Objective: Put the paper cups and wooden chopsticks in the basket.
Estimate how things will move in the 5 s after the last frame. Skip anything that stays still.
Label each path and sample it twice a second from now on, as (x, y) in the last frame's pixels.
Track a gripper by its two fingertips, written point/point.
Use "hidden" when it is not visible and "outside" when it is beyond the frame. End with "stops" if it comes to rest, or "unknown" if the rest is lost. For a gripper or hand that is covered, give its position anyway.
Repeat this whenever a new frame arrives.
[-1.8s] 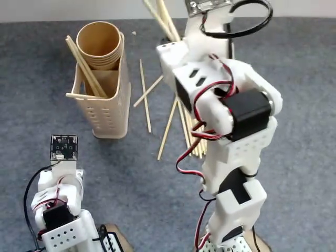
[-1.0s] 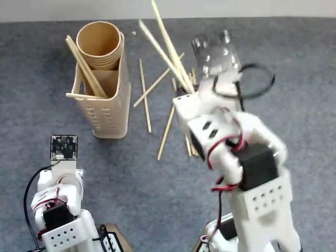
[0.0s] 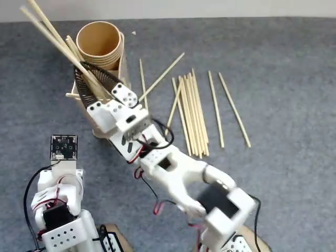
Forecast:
wooden chopstick: (66, 45) (63, 47) (69, 56) (74, 66) stops
wooden chopstick: (64, 51) (58, 60) (89, 83) (134, 119) (144, 128) stops
wooden chopstick: (71, 55) (97, 94) (133, 133) (135, 150) (144, 157) (156, 164) stops
wooden chopstick: (235, 109) (235, 109) (235, 109) (235, 109) hidden hidden (235, 109) (234, 109) (232, 109) (227, 103) (211, 70)
right gripper: (75, 66)/(83, 62) (81, 72)/(95, 61) (85, 70)/(111, 54) (84, 42)/(115, 21) (142, 74)/(170, 61) (214, 123)/(239, 122) (215, 115)/(240, 113) (220, 114)/(237, 113) (220, 113)/(228, 113) (218, 109)/(224, 108) (203, 88)/(212, 86)

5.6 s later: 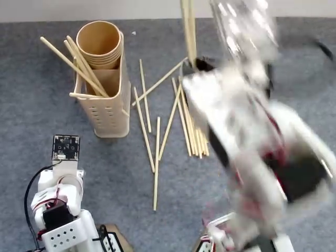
wooden chopstick: (188, 31) (208, 69) (188, 99) (118, 31) (90, 30) (93, 46) (95, 61) (96, 67) stops
wooden chopstick: (192, 30) (215, 67) (192, 97) (120, 31) (93, 30) (96, 45) (98, 60) (99, 66) stops
wooden chopstick: (200, 106) (200, 106) (200, 106) (200, 106) (200, 106) (200, 106) (200, 106) (201, 107) (200, 102) (165, 57) (110, 37)
wooden chopstick: (198, 114) (198, 114) (198, 114) (198, 114) (198, 114) (198, 114) (198, 114) (199, 114) hidden hidden (209, 105)
wooden chopstick: (196, 114) (196, 114) (196, 114) (196, 114) (196, 114) (196, 114) (196, 114) (196, 114) (211, 114) hidden (218, 114)
wooden chopstick: (193, 117) (193, 117) (193, 117) (193, 117) (193, 117) (193, 117) (193, 117) (196, 116) (204, 114) hidden (208, 114)
wooden chopstick: (194, 112) (194, 112) (194, 112) (194, 112) (194, 112) (194, 112) (194, 112) (195, 112) (200, 111) hidden (202, 111)
right gripper: (185, 62)/(197, 60) (203, 96)/(216, 94) (188, 106)/(198, 104) (121, 58)/(131, 54) (90, 44)/(100, 39) (133, 71)/(146, 66) (176, 97)/(193, 93) (197, 116)/(210, 113) (201, 109)/(210, 107) (168, 71)/(176, 68) (109, 49)/(119, 46)

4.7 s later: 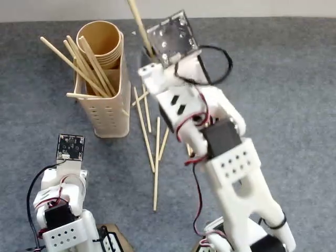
wooden chopstick: (144, 130) (144, 130) (144, 130) (144, 130) (144, 130) (144, 130) (144, 130) (142, 129) (138, 132) stops
wooden chopstick: (142, 29) (88, 42) (89, 49) (118, 62) stops
wooden chopstick: hidden (209, 105) (209, 105) (209, 105) (209, 105) (209, 105) (209, 103) (189, 53) (154, 21) (109, 27) (117, 46)
wooden chopstick: hidden (218, 114) (218, 114) (218, 114) (218, 114) hidden (205, 113) (173, 113) (160, 118) stops
wooden chopstick: hidden (208, 114) (208, 114) (208, 114) (208, 114) hidden hidden (192, 102) (211, 124) (225, 136) (227, 137)
right gripper: (144, 48)/(154, 45) (86, 50)/(95, 47) (93, 59)/(104, 52) (137, 61)/(156, 52) (217, 127)/(236, 125) (213, 134)/(229, 132) (213, 137)/(222, 135) (189, 73)/(198, 71) (150, 41)/(159, 40) (108, 46)/(115, 44) (103, 58)/(118, 56)

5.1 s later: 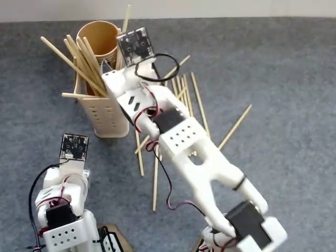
wooden chopstick: (202, 111) (202, 111) hidden hidden hidden hidden (217, 78) stops
wooden chopstick: (191, 113) (191, 113) (191, 113) (191, 108) (191, 102) (191, 96) (190, 91) stops
right gripper: (104, 61)/(121, 59) (184, 93)/(204, 91) (196, 120)/(214, 117) (196, 118)/(210, 115) (197, 109)/(208, 108) (193, 102)/(200, 100) (165, 97)/(173, 96) (183, 124)/(195, 121) (187, 141)/(204, 137) (191, 141)/(205, 137) (193, 134)/(200, 132)

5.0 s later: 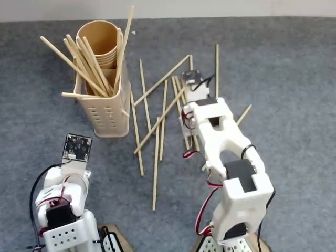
beige plastic basket: (103, 90) (103, 90) (103, 90) (103, 90) (119, 87) (115, 88) (112, 90) stops
stack of paper cups: (99, 47) (99, 47) (99, 47) (99, 47) (116, 45) (110, 46) (104, 46) stops
wooden chopstick: (75, 67) (75, 67) (75, 67) (76, 67) (97, 63) (90, 66) (84, 68) stops
wooden chopstick: (94, 67) (94, 67) (94, 67) (94, 67) (112, 65) (105, 66) (99, 68) stops
wooden chopstick: (99, 66) (99, 66) (99, 66) (99, 66) (117, 64) (110, 65) (103, 66) (100, 67) stops
wooden chopstick: (118, 62) (118, 62) (118, 62) (118, 62) (134, 59) (130, 59) (125, 60) (123, 60) (123, 60) hidden hidden
wooden chopstick: (123, 51) (123, 51) (123, 51) (123, 51) (146, 55) (139, 67) (133, 79) (130, 84) (130, 84) hidden hidden
wooden chopstick: (227, 137) (227, 137) (227, 137) (227, 137) (227, 137) (227, 137) (227, 137) (221, 135) (204, 90) (165, 55) (114, 46)
wooden chopstick: (188, 114) (180, 39) (114, 29) (99, 37) (138, 47) (133, 52) (128, 56) (126, 58) (126, 58) hidden hidden
right gripper: (193, 134)/(200, 132) (176, 69)/(185, 68) (109, 39)/(119, 38) (96, 55)/(107, 54) (117, 74)/(129, 70) (155, 106)/(175, 104) (193, 138)/(221, 137) (211, 154)/(230, 152) (203, 110)/(212, 108) (167, 73)/(175, 72) (118, 64)/(127, 62)

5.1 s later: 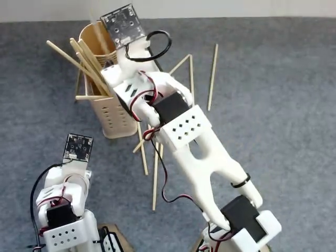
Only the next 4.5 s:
stack of paper cups: (102, 47) (110, 45) (108, 46) (99, 47) stops
wooden chopstick: (82, 69) (90, 65) (88, 65) (80, 69) stops
wooden chopstick: (96, 68) (104, 66) (102, 66) (94, 69) stops
wooden chopstick: (100, 67) (107, 65) (105, 65) (97, 68) stops
wooden chopstick: hidden hidden (129, 59) (120, 60) stops
wooden chopstick: hidden hidden (136, 86) (127, 87) (131, 87) stops
wooden chopstick: (103, 45) hidden (131, 59) (123, 59) stops
wooden chopstick: hidden hidden (79, 135) (59, 156) (58, 154) hidden hidden hidden hidden (96, 18)
left gripper: (70, 181)/(78, 182) (59, 177)/(68, 177) (40, 153)/(55, 153) (25, 126)/(46, 123) (31, 146)/(54, 142) (28, 140)/(45, 135) (23, 123)/(34, 116) (39, 34)/(48, 33) (61, 33)/(69, 32) (83, 33)/(90, 31)
right gripper: (108, 62)/(118, 60) (147, 83)/(162, 79) (195, 132)/(207, 130) (194, 175)/(203, 172) (194, 173)/(203, 170) stops

